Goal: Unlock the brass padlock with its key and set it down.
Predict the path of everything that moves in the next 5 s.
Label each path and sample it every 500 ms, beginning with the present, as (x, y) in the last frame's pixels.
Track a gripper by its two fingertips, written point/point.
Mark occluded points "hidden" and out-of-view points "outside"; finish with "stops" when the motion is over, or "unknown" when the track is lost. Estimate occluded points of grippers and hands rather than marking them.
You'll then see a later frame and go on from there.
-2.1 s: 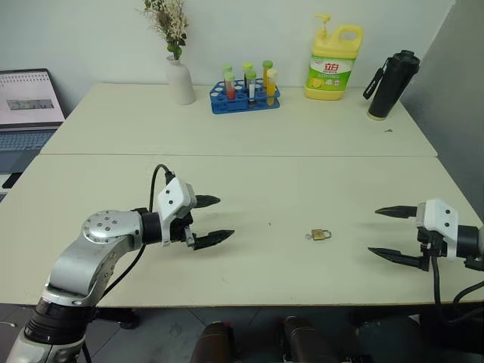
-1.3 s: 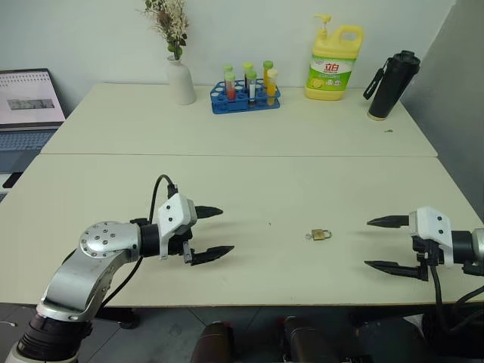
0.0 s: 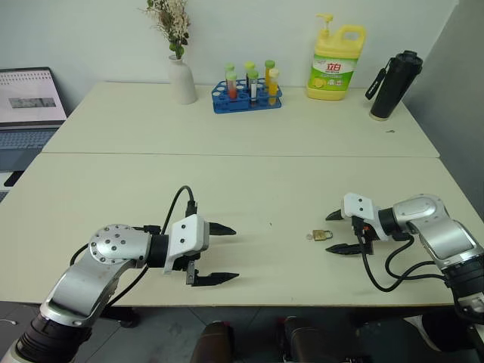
brass padlock: (321, 234) (321, 234) (320, 234) (318, 233) (320, 233) (319, 233) (317, 231) (317, 219) (315, 186) (300, 181) (284, 176)
small silver key: (309, 236) (309, 236) (308, 233) (306, 232) (308, 232) (306, 232) (305, 230) (304, 218) (303, 185) (288, 181) (272, 176)
left gripper: (237, 233)/(240, 275) (235, 235)/(238, 277) (237, 234)/(240, 275) (231, 231)/(237, 268) (231, 229)/(237, 265) (231, 231)/(236, 268) (231, 229)/(237, 265) (232, 214)/(243, 248) (237, 188)/(252, 213) (250, 182)/(260, 199) (263, 176)/(268, 184)
right gripper: (325, 219)/(325, 250) (318, 221)/(318, 252) (318, 228)/(318, 240) (316, 227)/(316, 239) (321, 218)/(318, 240) (318, 221)/(313, 241) (315, 220)/(311, 238) (313, 213)/(311, 224) (312, 179)/(311, 191) (296, 173)/(296, 187) (280, 168)/(280, 182)

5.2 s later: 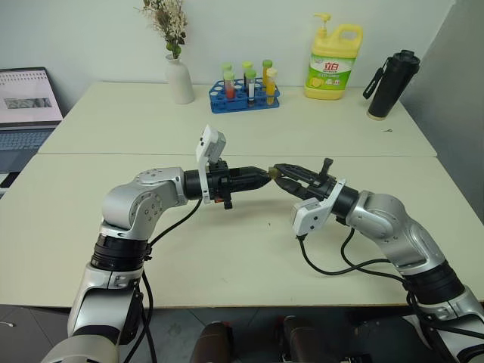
brass padlock: (278, 174) (278, 176) (280, 178) (281, 178) (279, 178) (277, 179) (274, 180) (274, 180) (274, 187) (272, 195) (271, 197)
left gripper: (268, 173)/(271, 178) (268, 175)/(271, 177) (270, 175)/(272, 178) (273, 173)/(277, 181) (277, 170)/(283, 185) (275, 173)/(281, 185) (274, 178)/(278, 183) (272, 179)/(277, 185) (272, 187)/(278, 194) (270, 193)/(276, 201) (270, 195)/(275, 203)
right gripper: (274, 166)/(274, 180) (275, 168)/(275, 182) (277, 169)/(277, 184) (278, 170)/(278, 186) (275, 171)/(277, 189) (273, 172)/(275, 190) (285, 175)/(284, 195) (301, 189)/(299, 203) (285, 186)/(284, 191) (279, 191)/(279, 194) (283, 206)/(283, 209)

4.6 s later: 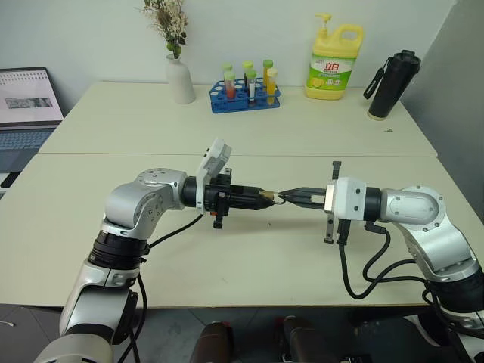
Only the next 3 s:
brass padlock: (271, 196) (271, 198) (271, 200) (273, 211) (271, 214) (265, 211) (265, 211)
left gripper: (270, 194)/(275, 203) (270, 195)/(275, 203) (270, 195)/(275, 203) (272, 208)/(277, 214) (271, 207)/(278, 217) (253, 196)/(263, 214) (220, 202)/(228, 225)
right gripper: (278, 193)/(278, 196) (284, 209)/(284, 212) (290, 225)/(290, 228) (299, 216)/(296, 240) (304, 208)/(299, 245) (307, 212)/(302, 249) (311, 205)/(304, 241)

